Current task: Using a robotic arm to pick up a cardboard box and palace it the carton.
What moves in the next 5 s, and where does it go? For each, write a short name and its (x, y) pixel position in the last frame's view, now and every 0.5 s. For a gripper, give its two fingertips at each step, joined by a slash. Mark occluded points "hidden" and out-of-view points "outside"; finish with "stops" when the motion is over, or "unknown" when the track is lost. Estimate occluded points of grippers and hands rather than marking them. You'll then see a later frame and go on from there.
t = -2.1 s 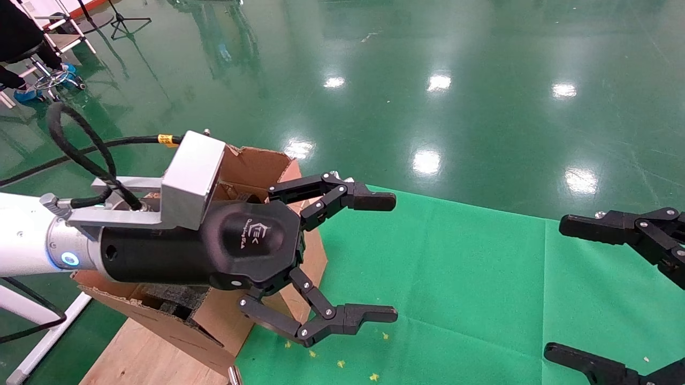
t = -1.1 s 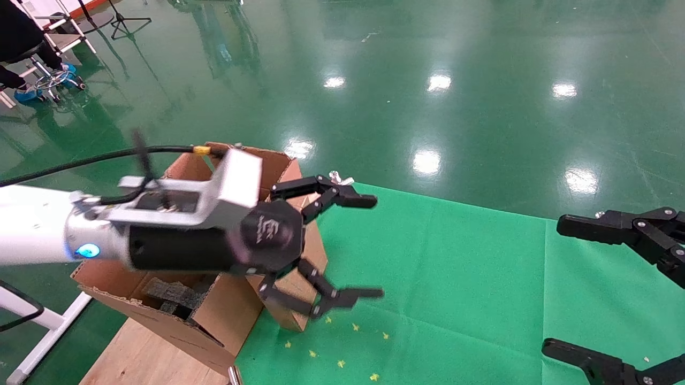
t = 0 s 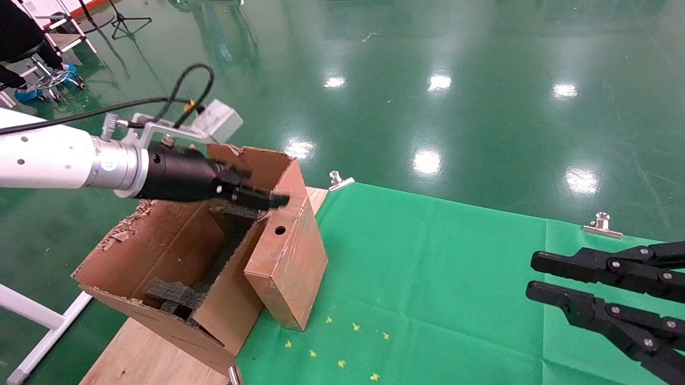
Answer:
small brown cardboard box: (286, 260) (286, 260) (286, 260) (287, 259) (287, 258) (279, 225) (225, 120) (156, 190) (156, 219) (173, 236) (179, 248)
robot's left gripper: (297, 202)/(272, 176) (303, 230)/(276, 207) (307, 241)/(280, 218) (307, 240)/(281, 218) (306, 238)/(286, 221) (299, 199)/(290, 189) (204, 96)/(195, 87) (158, 156)/(151, 151) (168, 182)/(160, 179) (179, 211)/(172, 207) (186, 230)/(179, 227)
robot's right gripper: (634, 331)/(637, 292) (632, 314)/(632, 306) (632, 313)/(632, 307) (632, 316)/(633, 304) (635, 335)/(639, 289) (652, 370)/(658, 269) outside/(671, 262) stops

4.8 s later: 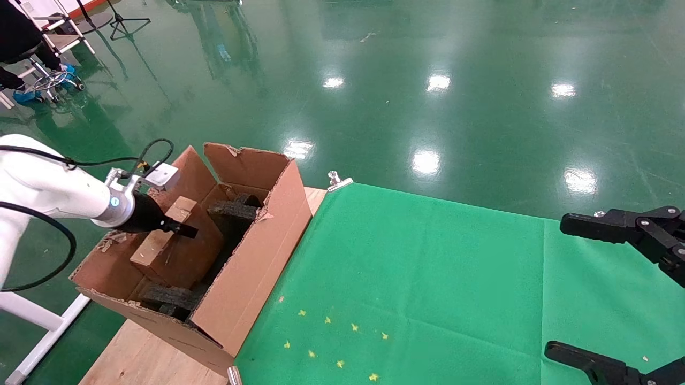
small brown cardboard box: (180, 247) (179, 249) (198, 259) (205, 268) (205, 268) (205, 268) (205, 268) (205, 268) hidden hidden hidden
robot's left gripper: (185, 226)/(177, 222) (184, 230)/(176, 226) (184, 213)/(170, 205) (212, 187)/(190, 171) (253, 182)/(231, 161) (304, 184)/(284, 157) (350, 204)/(334, 163) (385, 269)/(380, 193) (391, 323)/(394, 220) (390, 309)/(391, 213) (390, 305)/(390, 212)

